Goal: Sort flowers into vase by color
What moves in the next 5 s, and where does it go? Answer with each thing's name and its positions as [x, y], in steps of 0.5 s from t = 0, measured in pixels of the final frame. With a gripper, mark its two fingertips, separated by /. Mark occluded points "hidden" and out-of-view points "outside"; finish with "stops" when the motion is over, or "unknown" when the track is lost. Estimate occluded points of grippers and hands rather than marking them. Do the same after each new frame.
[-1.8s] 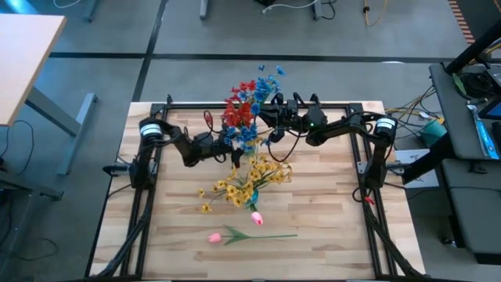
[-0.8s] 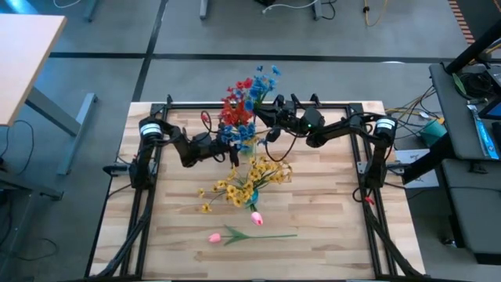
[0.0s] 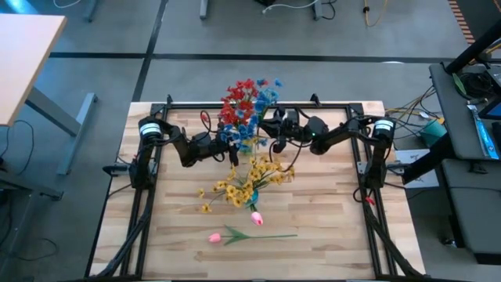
blue flower bunch: [250, 118] [249, 118] [245, 119] [242, 121] [243, 124] [245, 127] [245, 128] [245, 128] [244, 128] [242, 128] [240, 128]
robot's right gripper: [257, 121]/[257, 121] [252, 121]/[252, 121] [248, 122]/[248, 122] [244, 122]/[245, 122] [245, 122]/[245, 121] [244, 127]/[245, 127] [246, 126]/[246, 125] stops

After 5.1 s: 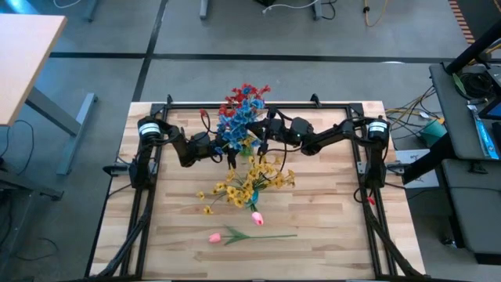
blue flower bunch: [240, 128] [238, 130] [237, 133] [238, 135] [243, 136] [248, 135] [251, 133] [254, 132] [258, 135] [251, 133] [247, 132]
robot's right gripper: [245, 123]/[245, 123] [244, 130]/[244, 130] [244, 136]/[244, 135] [244, 137]/[244, 135] [246, 143]/[248, 134] [256, 144]/[259, 132] [268, 147]/[271, 134] [278, 149]/[281, 137] [280, 145]/[284, 133] [271, 142]/[275, 129] [263, 134]/[269, 121]

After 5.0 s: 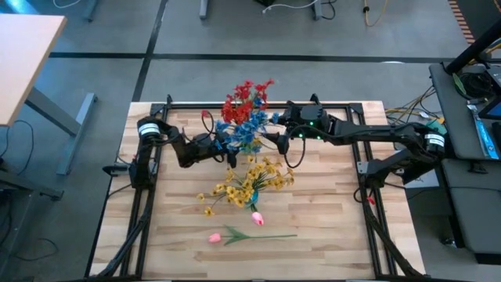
robot's left gripper: [243, 138]/[247, 144] [230, 140]/[233, 148] [228, 137]/[231, 146] [237, 137]/[239, 147] [233, 133]/[236, 144] [266, 140]/[266, 151] [265, 132]/[266, 143] [267, 135]/[267, 142] [267, 141]/[267, 141] stops
robot's right gripper: [263, 134]/[269, 121] [263, 131]/[270, 121] [260, 128]/[267, 119] [257, 129]/[264, 120] [257, 127]/[265, 118] [257, 126]/[265, 118] [258, 127]/[266, 118] [258, 126]/[266, 118] [257, 123]/[265, 115] [254, 117]/[262, 110] [259, 115]/[266, 107]

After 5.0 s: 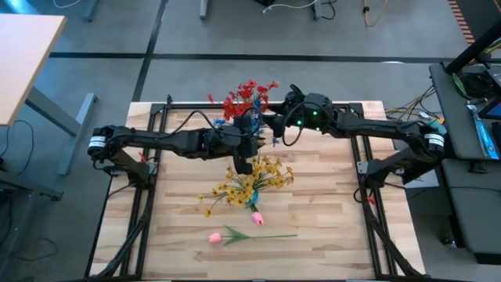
pink tulip: [244, 237] [244, 237] [244, 237] [244, 237] [244, 237] [244, 237] [244, 237] [244, 237] [244, 237] [243, 239] [239, 251]
robot's left gripper: [264, 139]/[264, 142] [264, 135]/[264, 146] [264, 130]/[264, 147] [252, 121]/[254, 141] [215, 124]/[218, 145] [197, 147]/[204, 165] [183, 178]/[188, 195] [181, 200]/[185, 217] [176, 213]/[180, 230] stops
robot's right gripper: [259, 115]/[266, 107] [266, 114]/[272, 106] [270, 112]/[277, 102] [271, 112]/[277, 102] [300, 128]/[305, 117] [309, 171]/[314, 157] [307, 233]/[310, 215] [279, 256]/[282, 237] [258, 252]/[262, 234] [247, 243]/[247, 232] [246, 238]/[246, 238]

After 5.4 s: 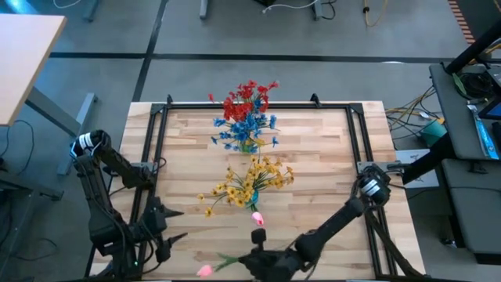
pink tulip: [235, 260] [249, 251] [256, 237] [269, 236] [261, 255] [252, 262] [255, 258] [258, 255] [259, 254] [261, 249] [270, 228]
robot's left gripper: [183, 214]/[187, 232] [192, 226]/[193, 247] [202, 220]/[204, 240] [214, 232]/[215, 252] [242, 246]/[240, 268] [261, 250]/[262, 269] [260, 249]/[260, 249] [257, 241]/[257, 241] [257, 240]/[257, 240] [256, 238]/[257, 243] [246, 230]/[248, 246]
robot's right gripper: [239, 257]/[239, 256] [244, 262]/[244, 261] [256, 229]/[256, 229] [274, 239]/[274, 239] [258, 257]/[258, 257] [248, 262]/[248, 261] [250, 253]/[250, 252] [252, 251]/[253, 235] [250, 249]/[250, 246] [249, 249]/[249, 249] [272, 232]/[272, 231]

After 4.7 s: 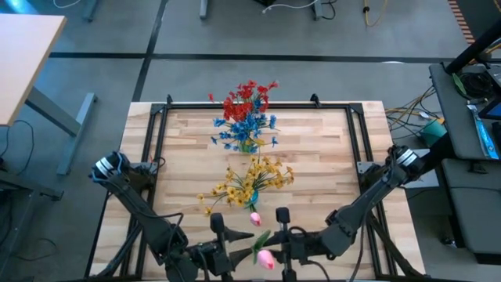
pink tulip: [261, 248] [276, 215] [291, 182] [282, 184] [272, 186] [269, 186] [267, 186] [261, 188] stops
robot's left gripper: [254, 236]/[256, 247] [241, 226]/[244, 242] [207, 198]/[210, 211] [190, 177]/[192, 188] [195, 177]/[197, 188] [204, 188]/[205, 198] [212, 187]/[216, 200] [231, 188]/[237, 203] [235, 193]/[240, 208] [234, 188]/[241, 204] [241, 186]/[247, 201]
robot's right gripper: [251, 248]/[251, 248] [283, 213]/[283, 213] [282, 186]/[282, 186] [271, 186]/[272, 186] [264, 186]/[264, 186] [261, 186]/[261, 186] [260, 186]/[260, 186] [254, 188]/[254, 188] stops

